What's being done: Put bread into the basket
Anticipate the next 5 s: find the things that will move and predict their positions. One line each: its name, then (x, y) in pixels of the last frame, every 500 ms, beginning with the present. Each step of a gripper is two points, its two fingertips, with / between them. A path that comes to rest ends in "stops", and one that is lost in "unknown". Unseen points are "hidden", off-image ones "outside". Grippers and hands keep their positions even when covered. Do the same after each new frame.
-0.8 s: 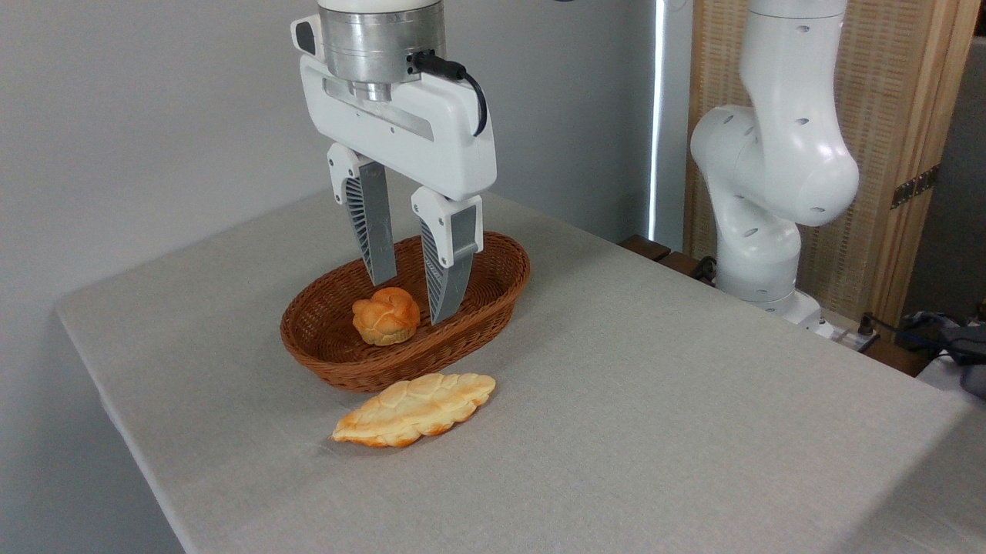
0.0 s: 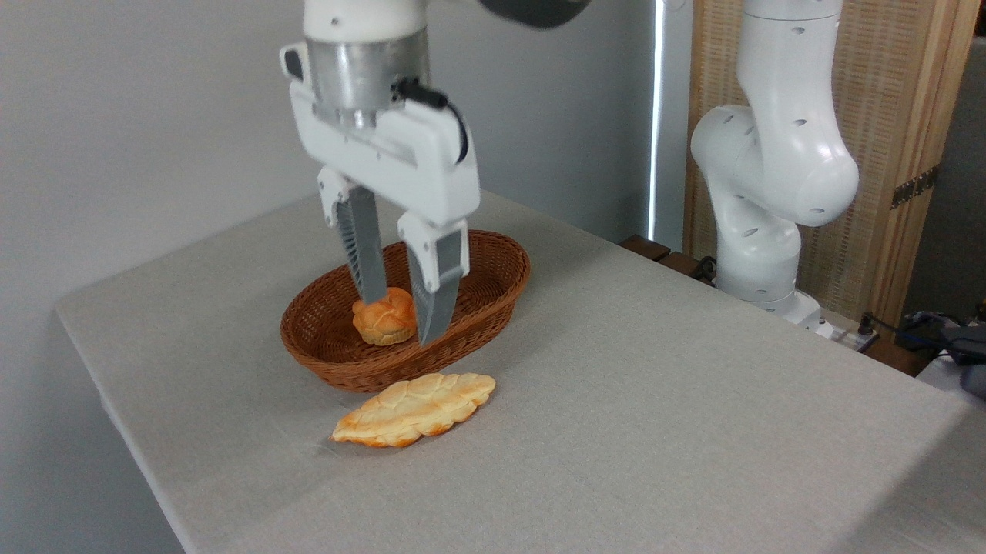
long pale leaf-shaped bread: (414, 409) (414, 409) (414, 409) (413, 409) (415, 410) (417, 411) (419, 411) (419, 415) (419, 417) (404, 359) (399, 283)
white gripper with gray fingers: (373, 302)/(428, 342) (367, 368)/(416, 407) (360, 420)/(404, 459) (350, 413)/(394, 453) (354, 418)/(393, 454) (357, 423)/(391, 455) (363, 431)/(385, 448) (365, 432)/(385, 449) (360, 428)/(384, 445) (345, 365)/(370, 382) (345, 289)/(368, 305)

